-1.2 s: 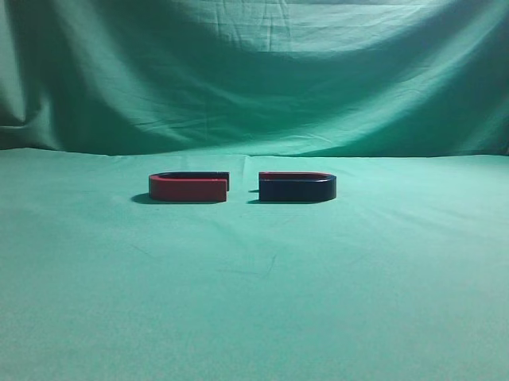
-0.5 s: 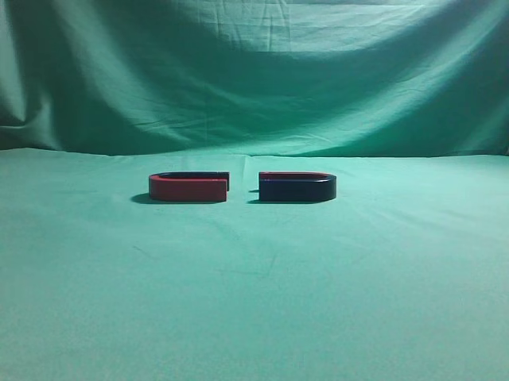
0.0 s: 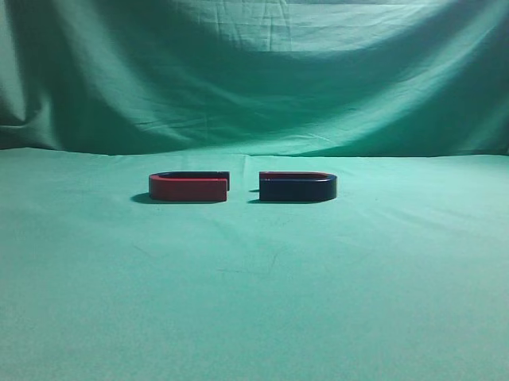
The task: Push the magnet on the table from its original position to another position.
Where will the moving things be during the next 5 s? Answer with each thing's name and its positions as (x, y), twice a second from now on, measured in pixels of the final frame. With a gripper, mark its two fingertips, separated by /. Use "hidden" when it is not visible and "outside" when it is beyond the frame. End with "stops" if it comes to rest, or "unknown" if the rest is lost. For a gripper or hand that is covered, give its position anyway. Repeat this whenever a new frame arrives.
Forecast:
red and dark blue horseshoe magnet: (297, 187) (297, 187) (297, 187) (297, 187) (297, 187) (288, 187) (270, 187) stops
robot's right gripper: outside outside outside (452, 88)/(452, 88) (366, 164)/(366, 164) (349, 189)/(349, 189) (324, 191)/(324, 191) (322, 148)/(322, 148) outside outside outside

